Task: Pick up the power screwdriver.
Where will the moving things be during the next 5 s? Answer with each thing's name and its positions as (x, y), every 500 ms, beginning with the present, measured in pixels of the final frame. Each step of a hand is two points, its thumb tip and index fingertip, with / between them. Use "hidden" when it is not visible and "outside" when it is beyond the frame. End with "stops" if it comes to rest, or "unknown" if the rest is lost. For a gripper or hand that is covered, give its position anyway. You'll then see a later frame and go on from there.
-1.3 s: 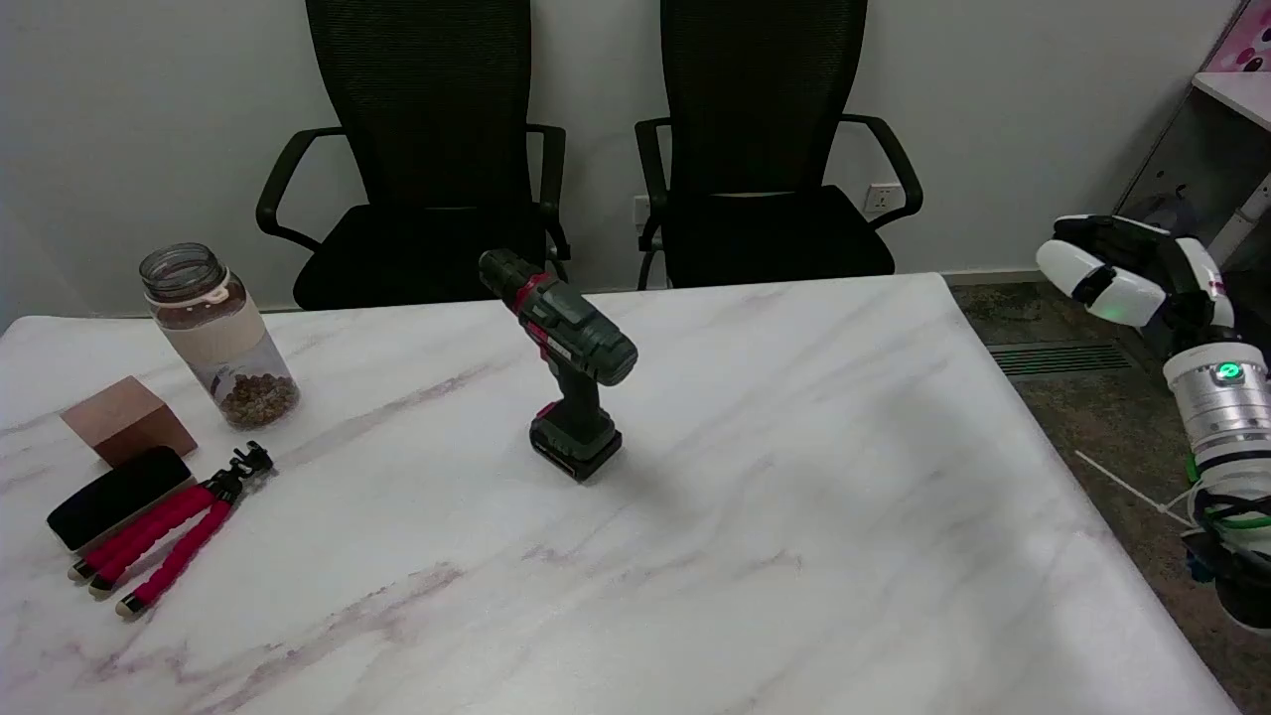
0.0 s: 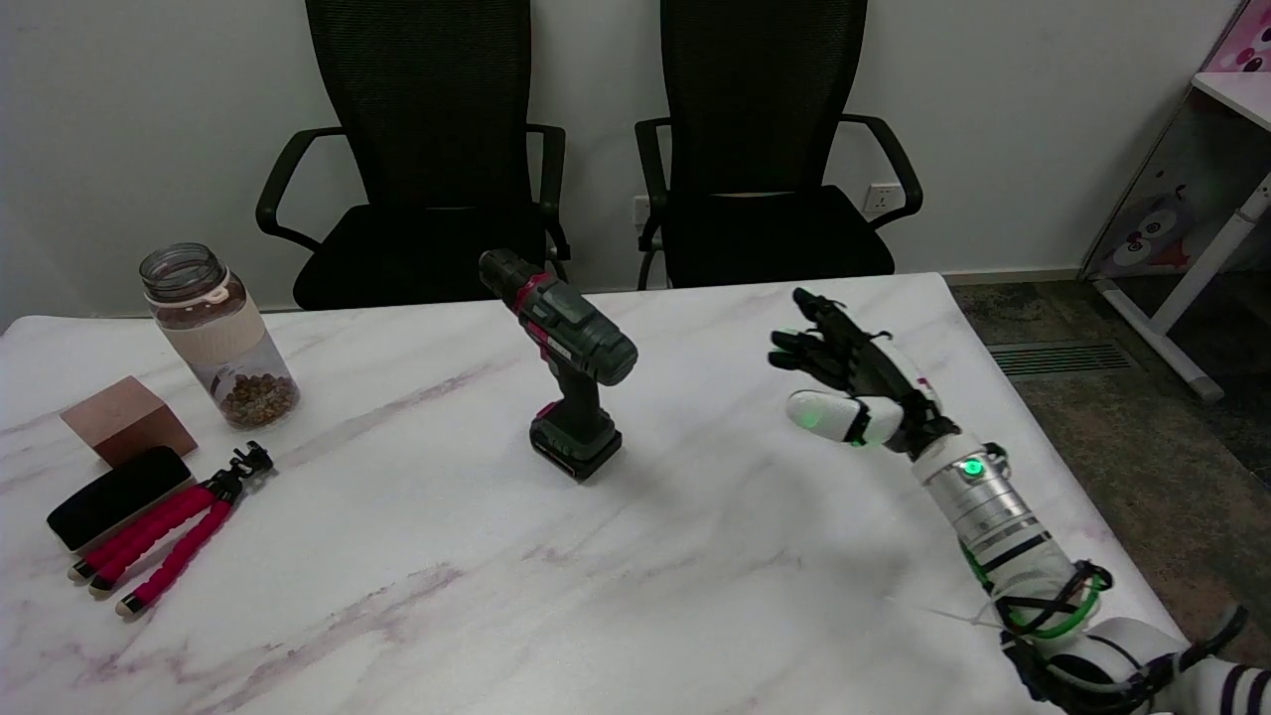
dark green and red power screwdriver: (568, 362) (568, 362) (568, 362) (568, 362) (568, 362) (568, 362) (568, 362) (573, 363) (579, 366) (582, 361) (591, 327)
black and white robot hand: (792, 407)/(798, 294) (701, 420)/(702, 296) (648, 429)/(647, 299) (609, 428)/(614, 298) (571, 421)/(585, 296) (537, 405)/(561, 299) (513, 396)/(540, 306) (512, 388)/(529, 324) (516, 382)/(531, 343) (517, 371)/(539, 346) (525, 339)/(547, 312)

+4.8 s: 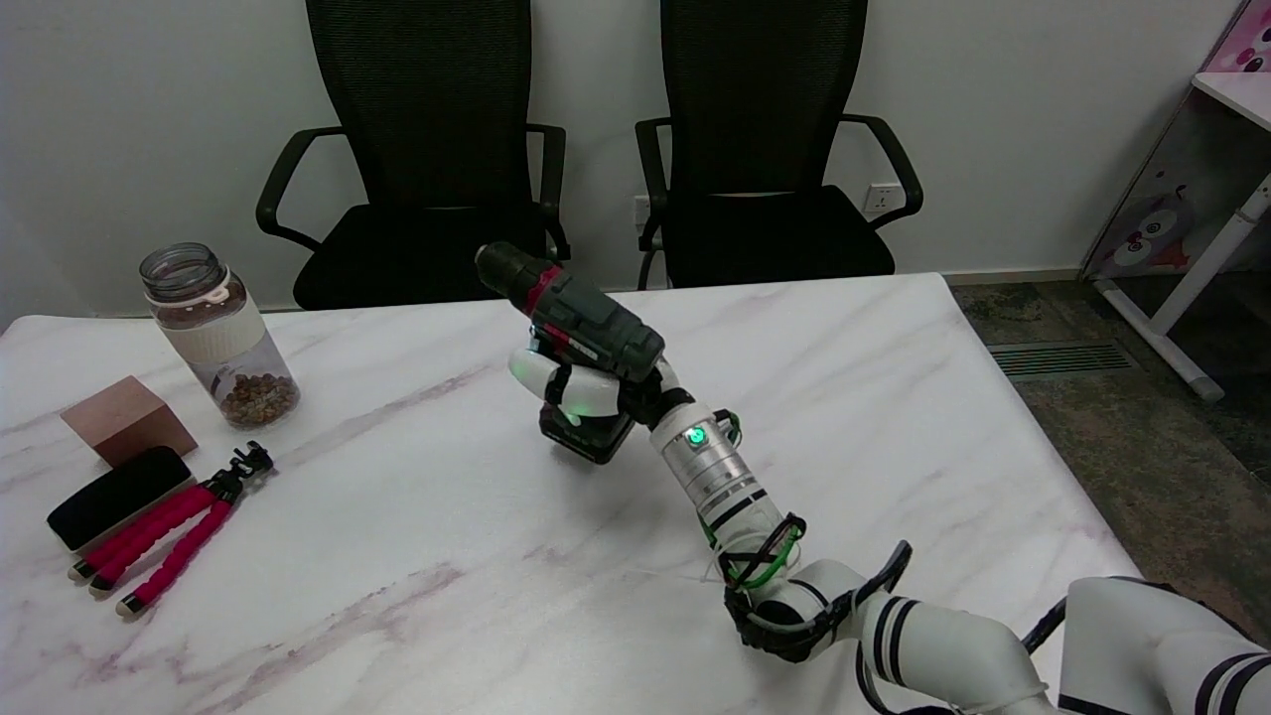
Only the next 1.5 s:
dark green and red power screwdriver: (580, 350) (609, 294) (638, 239) (661, 195)
black and white robot hand: (514, 360)/(536, 334) (542, 308)/(562, 280) (570, 257)/(589, 226) (592, 217)/(610, 183)

